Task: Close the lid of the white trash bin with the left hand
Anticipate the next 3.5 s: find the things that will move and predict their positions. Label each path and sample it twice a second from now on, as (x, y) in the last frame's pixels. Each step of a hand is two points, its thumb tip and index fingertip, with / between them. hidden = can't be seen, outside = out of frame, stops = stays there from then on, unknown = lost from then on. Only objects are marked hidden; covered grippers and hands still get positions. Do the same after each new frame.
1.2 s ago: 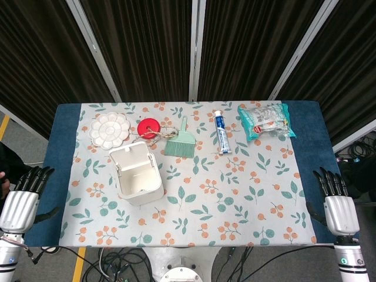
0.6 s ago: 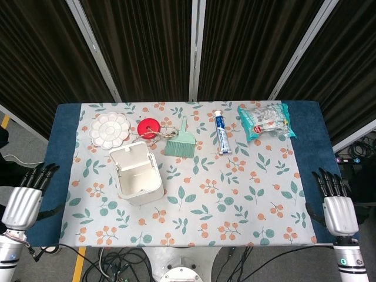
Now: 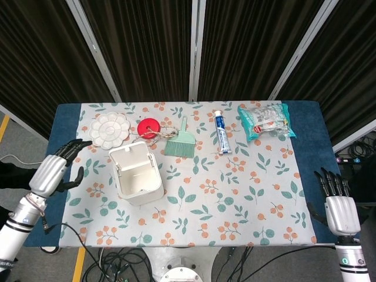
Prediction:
white trash bin lid: (130, 156) (130, 156) (132, 159) (134, 163) (137, 171) (139, 174) stops
left robot hand: (82, 167)/(92, 143) (102, 155)/(116, 144) (116, 157)/(128, 150) (121, 166)/(134, 162) (125, 180)/(137, 174) (129, 188)/(142, 176) (133, 193)/(147, 176) (130, 189)/(144, 171)

